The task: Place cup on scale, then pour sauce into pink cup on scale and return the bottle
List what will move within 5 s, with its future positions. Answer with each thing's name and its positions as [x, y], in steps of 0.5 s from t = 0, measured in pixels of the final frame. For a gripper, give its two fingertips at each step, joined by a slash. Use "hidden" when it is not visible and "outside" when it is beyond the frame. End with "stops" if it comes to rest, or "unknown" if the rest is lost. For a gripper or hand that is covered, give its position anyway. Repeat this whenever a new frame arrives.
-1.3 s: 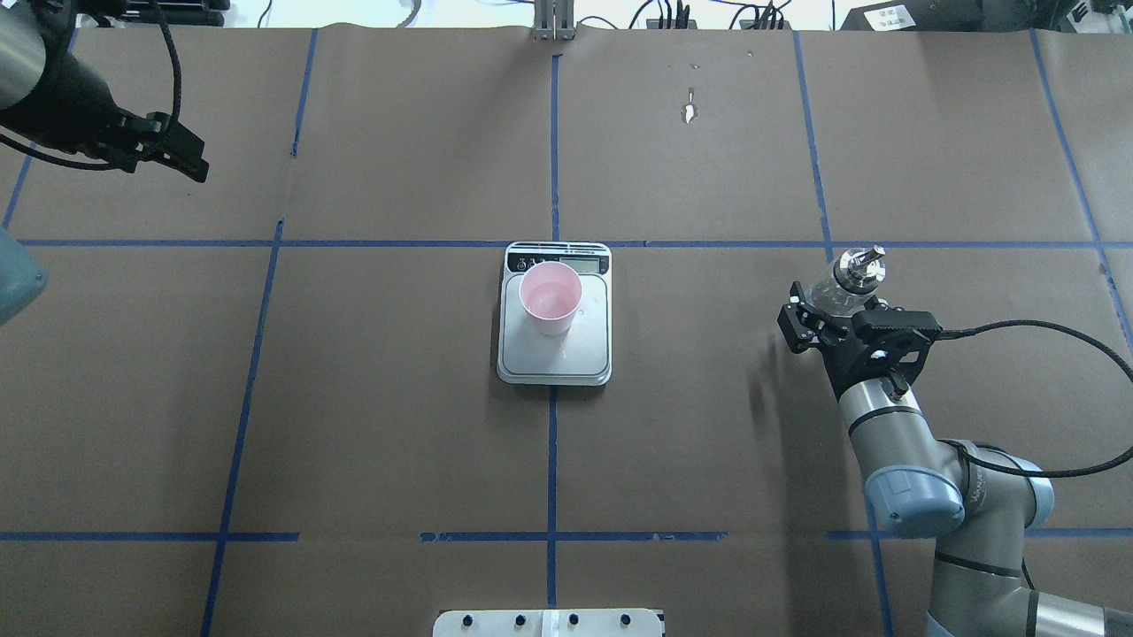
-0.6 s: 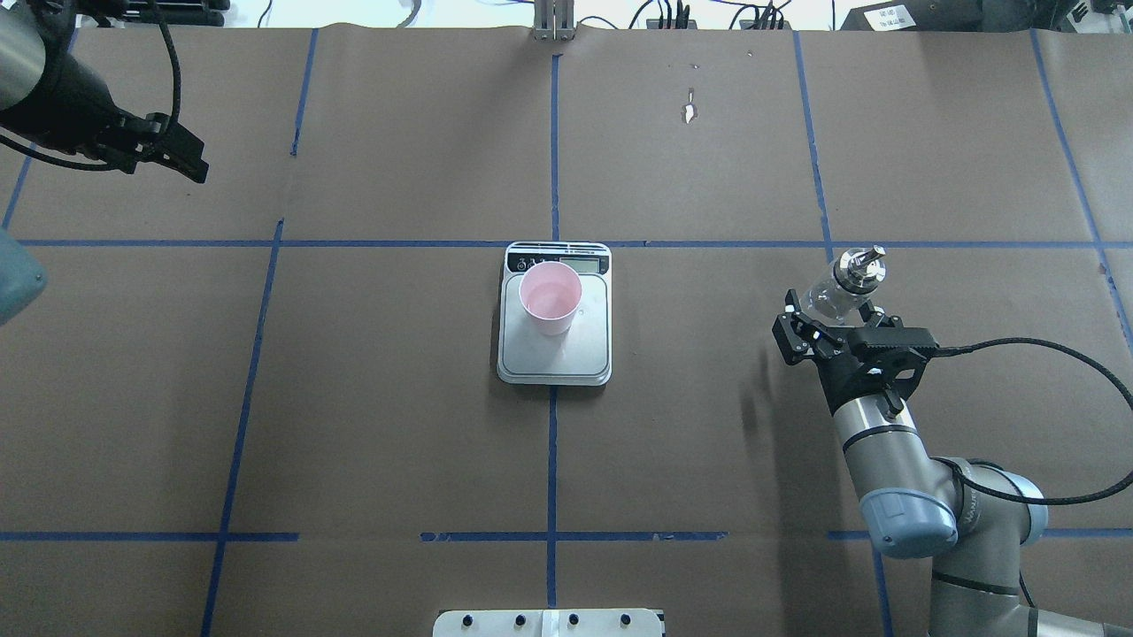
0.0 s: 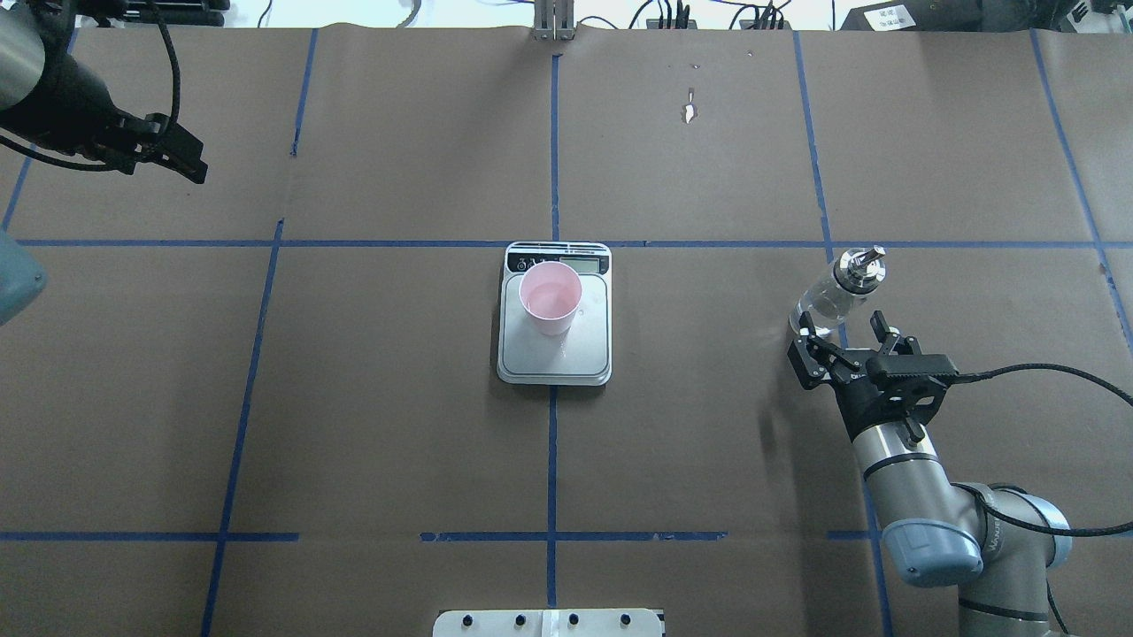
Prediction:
robot's left gripper: [135, 166]/[201, 174] [134, 167]/[200, 175] [135, 168]/[201, 176] [134, 169]/[201, 178] [117, 166]/[182, 181] [9, 107]/[74, 130] outside outside outside outside outside
robot's right gripper: [805, 313]/[871, 313] [825, 338]/[891, 335] [881, 359]/[946, 353] [923, 362]/[984, 350] [1005, 269]/[1061, 258] [1093, 175]/outside outside outside outside outside outside

